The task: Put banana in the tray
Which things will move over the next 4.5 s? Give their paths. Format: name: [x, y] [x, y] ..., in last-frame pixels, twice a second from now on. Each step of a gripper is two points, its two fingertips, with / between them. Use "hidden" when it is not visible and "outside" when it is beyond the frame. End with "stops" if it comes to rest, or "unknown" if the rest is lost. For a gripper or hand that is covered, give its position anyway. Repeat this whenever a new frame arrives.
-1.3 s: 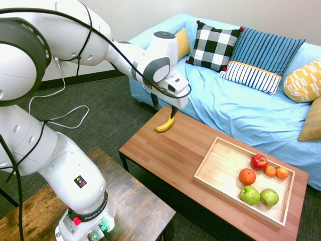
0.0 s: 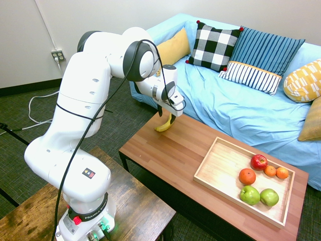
yellow banana: [167, 125] [167, 125] [167, 125] [166, 125] [167, 122] [180, 118] [202, 132] [217, 149] [221, 161] [223, 167]
gripper: [171, 122]/[162, 115] [171, 128]/[162, 120] [171, 130]/[163, 122] [169, 129]/[163, 123] [169, 126]/[166, 123] [179, 117]/[177, 115] [206, 133]/[204, 130] [223, 157]/[221, 154] [225, 170]/[223, 166] [225, 170]/[223, 166]

